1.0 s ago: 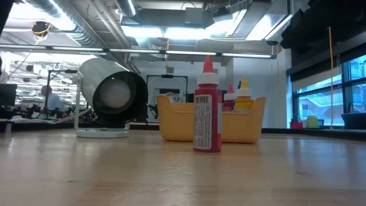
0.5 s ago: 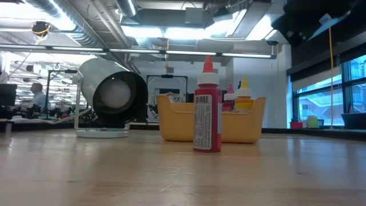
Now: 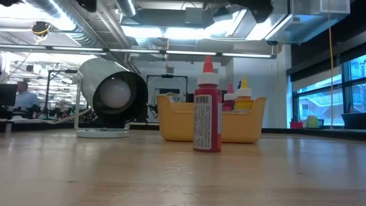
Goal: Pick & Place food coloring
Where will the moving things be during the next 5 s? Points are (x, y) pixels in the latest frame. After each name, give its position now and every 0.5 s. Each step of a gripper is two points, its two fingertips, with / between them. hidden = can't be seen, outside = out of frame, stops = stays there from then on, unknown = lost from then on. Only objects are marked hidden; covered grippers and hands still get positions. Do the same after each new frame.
red food coloring bottle: (208, 106) (208, 106) (208, 106) (208, 99) (209, 90) (218, 64) (223, 101) (226, 108) stops
robot's right gripper: outside (208, 9)/(197, 30) (211, 71)/(195, 77) (211, 87)/(199, 89) (210, 71)/(202, 75) (216, 46)/(214, 49) (223, 86)/(221, 87) (225, 94)/(223, 94) (224, 92)/(222, 92) (241, 48)/(237, 52) (278, 52)/(272, 58)

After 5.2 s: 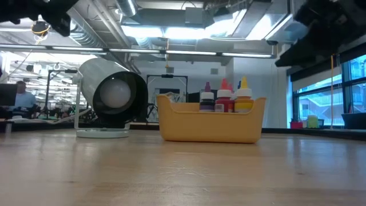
robot's left gripper: outside (81, 11)/(70, 0) (83, 23)/(73, 14) (86, 28)/(76, 20) stops
robot's right gripper: (280, 57)/(276, 63) (289, 44)/(284, 51) (292, 45)/(287, 51) (288, 51)/(286, 54) stops

